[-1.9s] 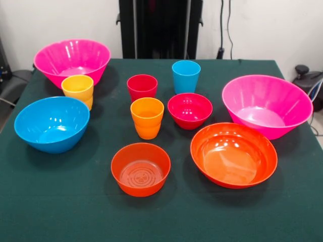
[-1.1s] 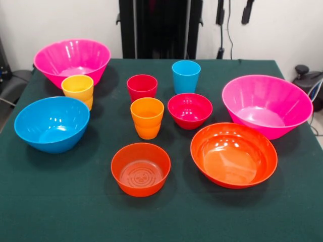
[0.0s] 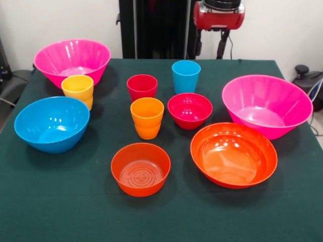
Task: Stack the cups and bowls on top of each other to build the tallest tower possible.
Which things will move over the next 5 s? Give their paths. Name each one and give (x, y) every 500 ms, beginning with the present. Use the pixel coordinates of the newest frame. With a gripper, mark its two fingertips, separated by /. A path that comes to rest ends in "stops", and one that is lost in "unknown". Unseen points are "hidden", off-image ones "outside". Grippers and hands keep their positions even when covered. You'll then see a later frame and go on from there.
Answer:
gripper: (220, 54)/(203, 54) (220, 58)/(202, 58) (219, 64)/(202, 63) (216, 68)/(199, 68) (210, 72)/(194, 72) (201, 75)/(186, 75) (200, 74)/(185, 75) (201, 69)/(186, 69) (201, 67)/(187, 67) (206, 65)/(192, 66) (207, 70)/(194, 71)

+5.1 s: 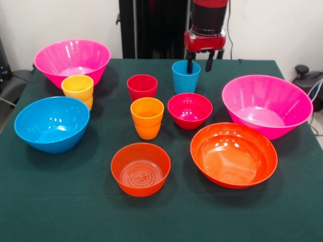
blue cup: (186, 78) (188, 77) (185, 75) (184, 66) (185, 59) (188, 55) (198, 47) (220, 48) (242, 52) (249, 62) (245, 72)
gripper: (208, 71)/(194, 72) (206, 73)/(197, 75) (197, 73)/(197, 73) (198, 66)/(198, 66) (199, 57)/(199, 57) (203, 54)/(203, 54) (214, 46)/(214, 46) (234, 44)/(234, 44) (261, 49)/(261, 49) (265, 59)/(265, 59) (259, 71)/(259, 71)

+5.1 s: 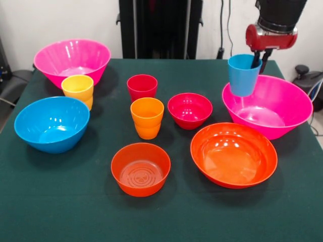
blue cup: (244, 75) (245, 81) (252, 84) (253, 89) (255, 94) (265, 96) (267, 97) (262, 98) (261, 98) (261, 99) (263, 101)
gripper: (258, 73)/(258, 73) (258, 79)/(258, 79) (266, 84)/(266, 84) (266, 89)/(266, 89) (268, 94)/(268, 94) (280, 96)/(280, 96) (280, 97)/(280, 97) (273, 99)/(273, 99) (273, 99)/(273, 99) (274, 99)/(274, 99) (275, 101)/(275, 101)

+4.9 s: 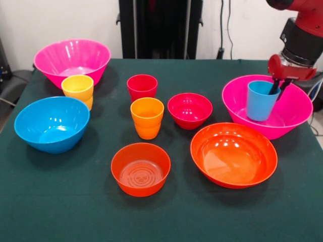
gripper: (275, 101)/(275, 101) (276, 103)/(276, 103) (281, 105)/(278, 105) (288, 106)/(274, 104) (288, 100)/(274, 99) (288, 93)/(273, 91) (274, 88)/(256, 85) (240, 81)/(222, 78) (224, 82)/(208, 78) (224, 88)/(207, 85) (213, 95)/(197, 92)

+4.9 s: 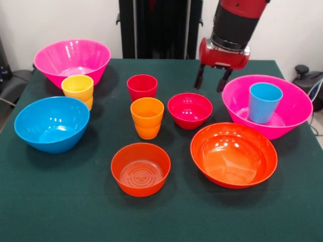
small red bowl: (190, 111) (190, 111) (190, 111) (190, 111) (195, 113) (198, 117) (194, 124) (201, 115) (196, 115) stops
large shallow orange bowl: (234, 156) (234, 156) (234, 156) (234, 156) (234, 156) (237, 161) stops
gripper: (218, 92)/(202, 89) (206, 99)/(190, 97) (200, 103)/(184, 101) (202, 111)/(186, 110) (205, 121)/(188, 120) (203, 137)/(185, 136) (189, 144)/(171, 142) (186, 131)/(168, 130) (183, 117)/(165, 116) (176, 118)/(158, 117) (179, 126)/(161, 126)

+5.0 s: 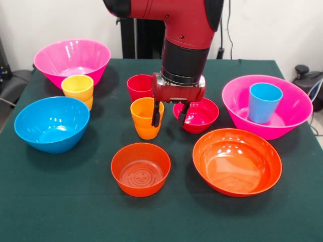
gripper: (179, 126)/(161, 126) (179, 129)/(161, 129) (176, 132)/(158, 133) (175, 141)/(159, 143) (176, 143)/(160, 145) (175, 141)/(159, 143) (182, 127)/(164, 127) (195, 117)/(177, 118) (202, 115)/(184, 116) (182, 118)/(163, 119) (166, 130)/(147, 132)

